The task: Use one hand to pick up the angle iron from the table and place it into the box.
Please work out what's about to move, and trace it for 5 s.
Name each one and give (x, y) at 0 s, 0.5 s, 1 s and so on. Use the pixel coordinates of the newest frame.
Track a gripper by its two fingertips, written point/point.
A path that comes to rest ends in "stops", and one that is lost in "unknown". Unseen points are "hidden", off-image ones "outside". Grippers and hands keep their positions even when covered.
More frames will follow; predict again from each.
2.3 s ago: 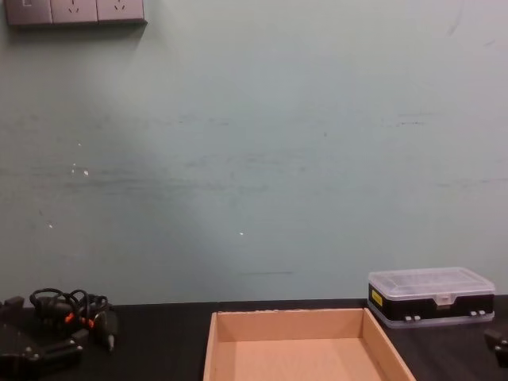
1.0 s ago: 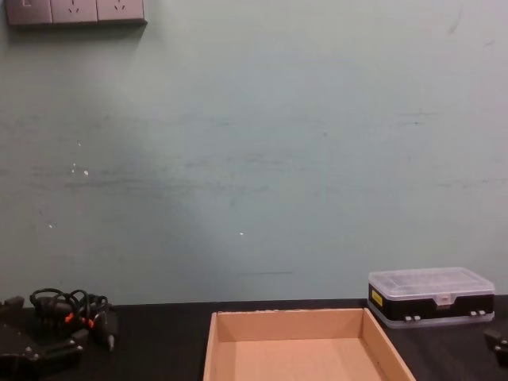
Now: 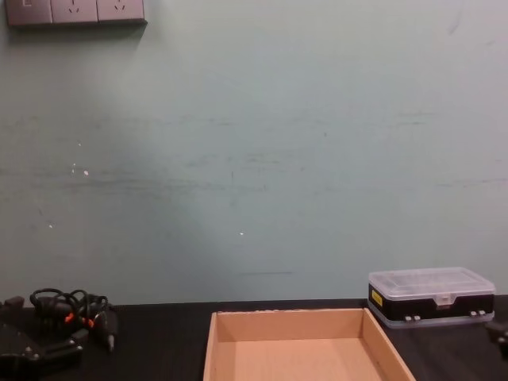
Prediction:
robot's right gripper: (494, 332)/outside outside outside outside outside outside outside outside outside outside outside

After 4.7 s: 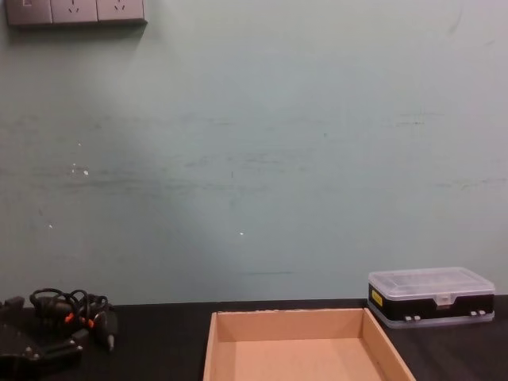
silver angle iron: hidden hidden hidden hidden hidden (402, 366) (372, 320) (350, 316) (343, 333) (341, 349) (347, 365)
robot's right gripper: outside outside outside outside outside (405, 379)/(423, 358) (370, 314)/(392, 299) (342, 312)/(365, 298) (333, 333)/(355, 318) (334, 348)/(355, 331) (336, 351)/(359, 334)

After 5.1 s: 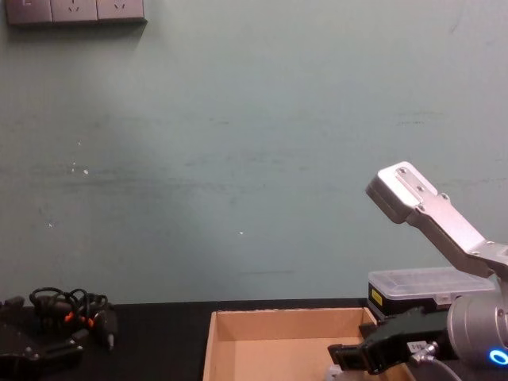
robot's right gripper: (335, 354)/(361, 334) (336, 335)/(384, 306) (366, 308)/(416, 282) (419, 307)/(467, 277) (463, 373)/(502, 329) outside outside outside outside outside outside

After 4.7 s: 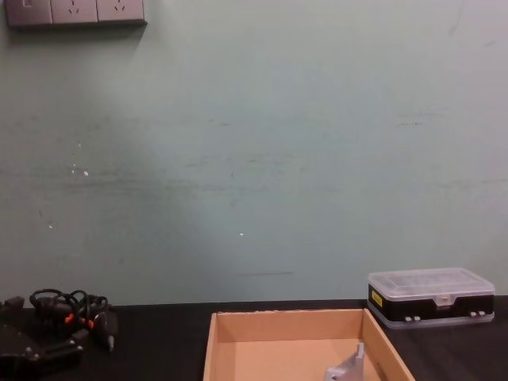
silver angle iron: hidden hidden hidden hidden hidden (373, 368) (333, 353) (292, 337) (292, 357) (303, 365) hidden
robot's right gripper: outside outside outside outside outside (374, 374)/(396, 349) (312, 325)/(337, 306) (283, 338)/(308, 320) (283, 360)/(307, 341) (293, 366)/(315, 347) (286, 370)/(321, 342)

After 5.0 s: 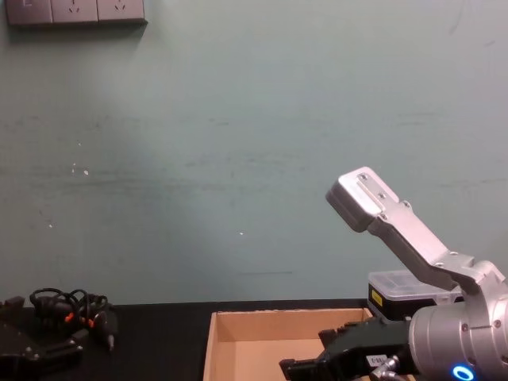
robot's right gripper: (286, 370)/(321, 342) (290, 340)/(338, 304) (324, 311)/(367, 272) (342, 328)/(368, 271) outside/(349, 308) outside/(329, 378) outside outside outside outside outside

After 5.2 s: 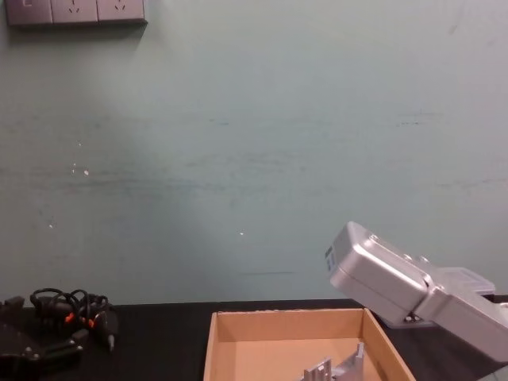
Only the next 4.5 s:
silver angle iron: hidden hidden hidden (295, 306) (282, 321) (259, 348) (251, 365) (249, 374) (249, 377) (250, 379)
robot's right gripper: outside outside outside (294, 307)/(298, 301) (268, 311)/(272, 307) (247, 341)/(252, 337) (240, 365)/(245, 360) (240, 371)/(246, 364) (230, 358)/(257, 335) (242, 325)/(291, 290)

